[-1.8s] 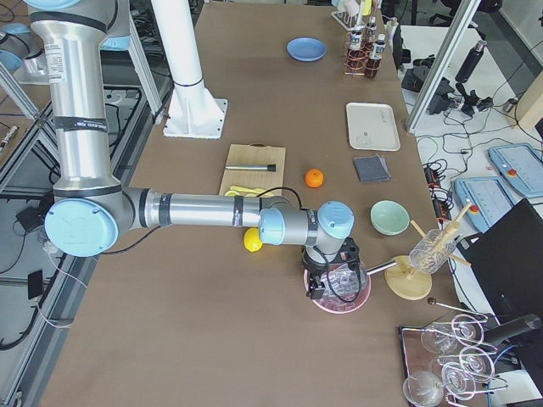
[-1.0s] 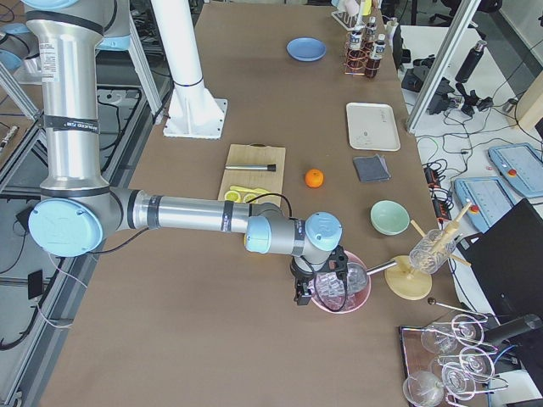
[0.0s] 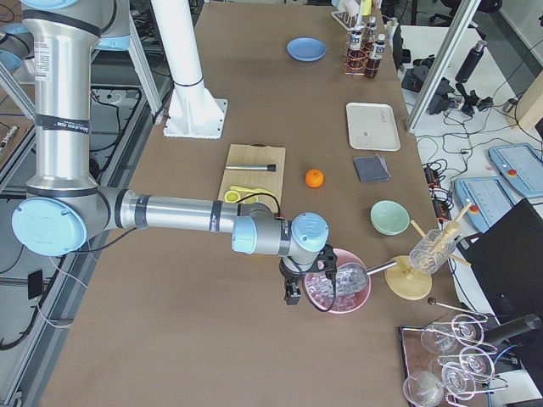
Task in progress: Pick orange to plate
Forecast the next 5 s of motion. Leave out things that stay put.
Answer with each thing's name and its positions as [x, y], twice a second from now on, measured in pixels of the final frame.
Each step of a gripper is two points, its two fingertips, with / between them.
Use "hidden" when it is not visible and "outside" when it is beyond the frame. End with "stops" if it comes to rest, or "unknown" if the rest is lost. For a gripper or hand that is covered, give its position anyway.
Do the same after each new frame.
blue plate: [306, 49] [306, 49] [306, 49] [306, 49] [306, 49] [306, 49] [306, 49] [306, 49] [308, 51] [307, 61] [304, 83]
robot's left gripper: outside/[294, 1] outside/[293, 2] outside/[294, 2] [298, 1]/[295, 5] [305, 16]/[303, 19] [310, 31]/[307, 37] [309, 35]/[307, 41] [307, 39]/[305, 44] [307, 43]/[307, 45] [315, 45]/[315, 45] [315, 67]/[315, 67]
robot's right gripper: [284, 269]/[287, 298] [285, 268]/[289, 297] [288, 265]/[292, 294] [289, 261]/[292, 289] [290, 257]/[293, 286] [290, 253]/[294, 282] [291, 251]/[295, 279] [290, 249]/[294, 277] [290, 248]/[295, 275] [295, 238]/[301, 265] [314, 206]/[320, 231]

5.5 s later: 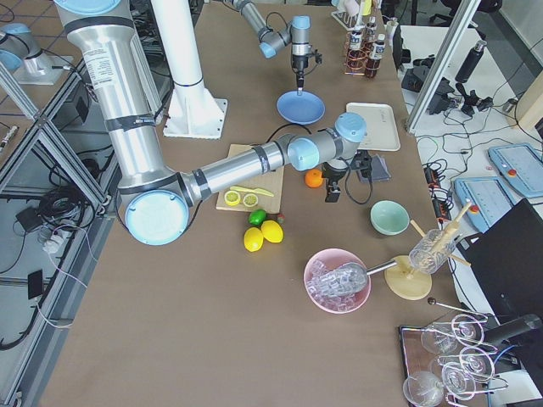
orange: [314, 178] [314, 178] [314, 178] [315, 178] [311, 166] [301, 137] [292, 113] [288, 115] [288, 116] hidden hidden
blue plate: [300, 107] [293, 116] stops
robot's left gripper: [298, 96]/[298, 96] [289, 106]/[289, 106] [288, 107]/[288, 107] [288, 106]/[288, 106] [292, 98]/[293, 101] [304, 76]/[304, 79] [307, 72]/[307, 75] [307, 71]/[307, 74] [306, 71]/[306, 74] [311, 63]/[311, 67] [316, 30]/[315, 35]
robot's right gripper: [323, 179]/[327, 201] [320, 169]/[323, 188] [314, 167]/[316, 185] [313, 172]/[315, 188] [315, 164]/[317, 178] [310, 125]/[309, 138] [291, 107]/[289, 118] [288, 110]/[286, 121] [288, 111]/[285, 122] [295, 108]/[292, 123] [317, 146]/[317, 164]

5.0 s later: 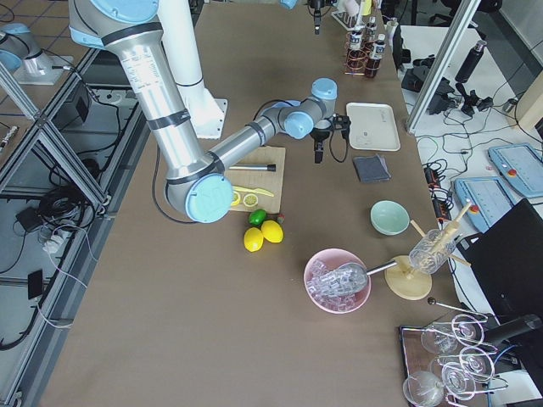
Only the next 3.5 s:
robot's left gripper: [316, 31]/[315, 35] [314, 5]/[313, 10] outside/[306, 2] stops
robot's right gripper: [317, 145]/[317, 163] [318, 205]/[323, 227] [308, 249]/[314, 275] [304, 260]/[311, 289] stops

